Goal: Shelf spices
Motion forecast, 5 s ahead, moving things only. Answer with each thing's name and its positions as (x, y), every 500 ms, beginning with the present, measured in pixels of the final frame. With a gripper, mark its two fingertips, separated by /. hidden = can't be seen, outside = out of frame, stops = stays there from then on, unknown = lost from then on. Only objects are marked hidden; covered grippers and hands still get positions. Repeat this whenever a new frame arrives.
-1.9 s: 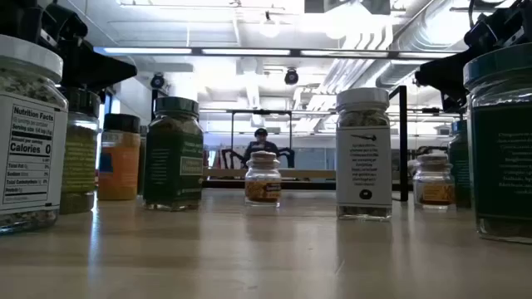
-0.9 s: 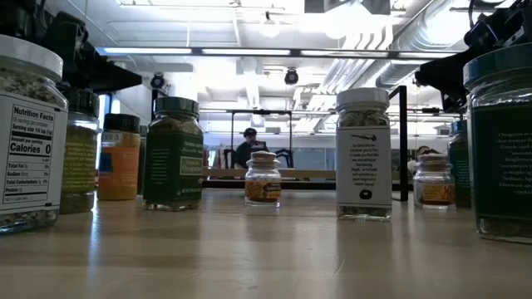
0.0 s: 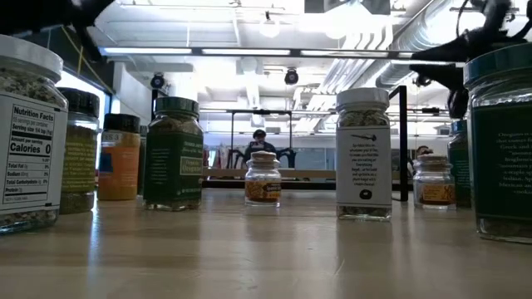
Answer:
robot's left gripper: outside outside (204, 26)/(205, 23) (178, 54)/(190, 46) (180, 89)/(193, 82) (179, 115)/(194, 110) (186, 114)/(188, 113) (185, 114)/(187, 113) (185, 115)/(188, 114) (186, 115)/(191, 114) (183, 113)/(193, 110)
robot's right gripper: (410, 61)/(408, 68) (415, 32)/(415, 40) outside (377, 25)/(390, 37) (372, 78)/(392, 87) (385, 50)/(405, 61) (379, 46)/(398, 58) (378, 45)/(395, 58) stops

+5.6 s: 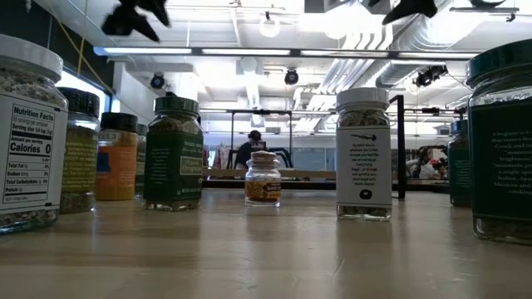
purple-label spice bottle: hidden hidden hidden hidden hidden (215, 2) (220, 50) (226, 109) (229, 146) stops
robot's left gripper: (158, 41)/(168, 27) (49, 24)/(45, 5) (44, 102)/(39, 85) (60, 131)/(53, 125) (43, 120)/(36, 112) outside (239, 84)/(247, 77) (226, 126)/(233, 124) (222, 134)/(230, 133) (223, 134)/(233, 133) (223, 115)/(234, 112)
robot's right gripper: (368, 7)/(379, 24) (364, 8)/(375, 23) (363, 8)/(374, 23) (361, 5)/(371, 21) (361, 5)/(371, 21) (358, 1)/(367, 17) (362, 6)/(373, 23) (365, 8)/(377, 26) stops

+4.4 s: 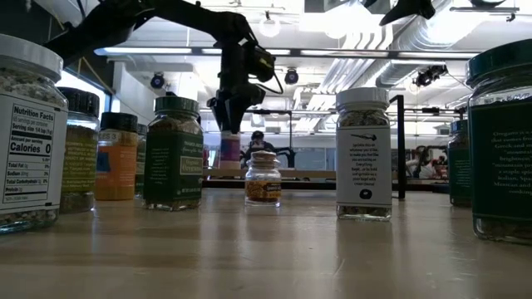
orange spice bottle with black cap: (116, 157) (116, 157) (116, 157) (116, 157) (116, 157) (116, 157) (121, 157) (119, 147) (193, 68) (229, 84) (228, 129)
olive-label spice jar with black lid: (72, 150) (72, 150) (72, 150) (72, 150) (72, 150) (72, 150) (72, 150) (72, 150) (61, 149) (56, 149) (56, 149)
robot's left gripper: (223, 134)/(233, 133) (223, 123)/(233, 121) (226, 30)/(232, 18) (137, 9)/outside (72, 106)/(100, 94) (89, 139)/(123, 134) (103, 149)/(137, 148) (107, 138)/(131, 136) (165, 28)/(178, 5) (233, 86)/(247, 79) (217, 128)/(232, 128)
robot's right gripper: (364, 8)/(377, 25) (364, 8)/(377, 25) (360, 4)/(372, 21) outside/(363, 11) stops

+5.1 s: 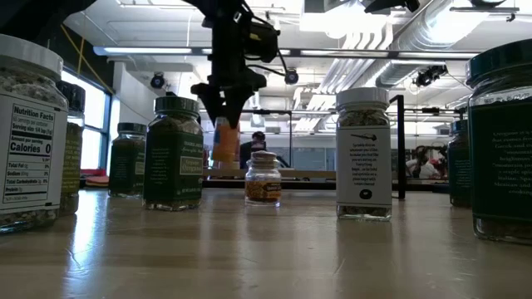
purple-label spice bottle: (230, 146) (230, 146) (230, 146) hidden hidden hidden hidden (240, 145) (250, 145) (255, 145) (255, 145)
robot's left gripper: (217, 128)/(231, 128) (216, 128)/(231, 128) (217, 128)/(231, 128) (216, 129)/(232, 127) (228, 97)/(246, 94) (223, 124)/(240, 121) (223, 132)/(240, 130) (231, 131)/(243, 129) (249, 129)/(261, 127) (251, 122)/(267, 119) (233, 91)/(233, 85)

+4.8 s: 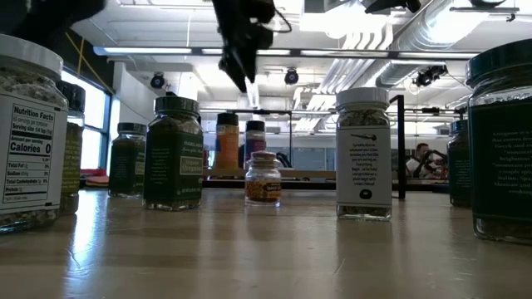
purple-label spice bottle: (255, 145) (255, 145) (255, 145) (254, 145) (252, 145) (249, 145) (249, 145) (249, 145) (247, 145) (243, 146) (241, 146)
orange spice bottle with black cap: (227, 141) (227, 141) (226, 141) (220, 142) (214, 144) (209, 145) stops
robot's left gripper: (245, 92)/(253, 84) (222, 116)/(224, 113) (224, 130)/(228, 128) (213, 133)/(215, 135) (205, 137)/(209, 137) (203, 135)/(209, 135) (237, 115)/(242, 110) (246, 126)/(249, 127) (248, 130)/(250, 130) (240, 131)/(242, 131) (239, 131)/(242, 130)

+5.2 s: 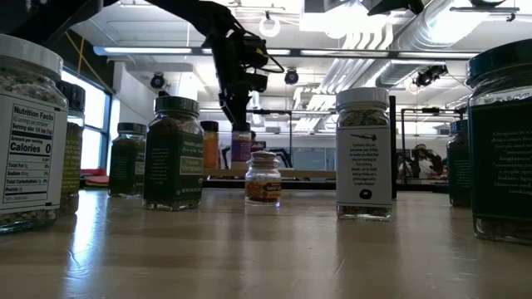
red-orange spice bottle: hidden hidden hidden hidden hidden hidden hidden hidden (327, 45) (305, 87) (277, 140)
robot's left gripper: (239, 131)/(243, 130) (241, 119)/(246, 117) (246, 36)/(250, 20) (211, 17)/(222, 5) (203, 41)/(206, 35) (206, 41)/(212, 32) (205, 41)/(212, 31) (201, 11)/outside outside outside outside
robot's right gripper: outside/(366, 15) outside/(366, 15) outside/(363, 13) outside outside outside outside outside (339, 11)/(349, 26) (280, 109)/(290, 115) (269, 133)/(281, 137)

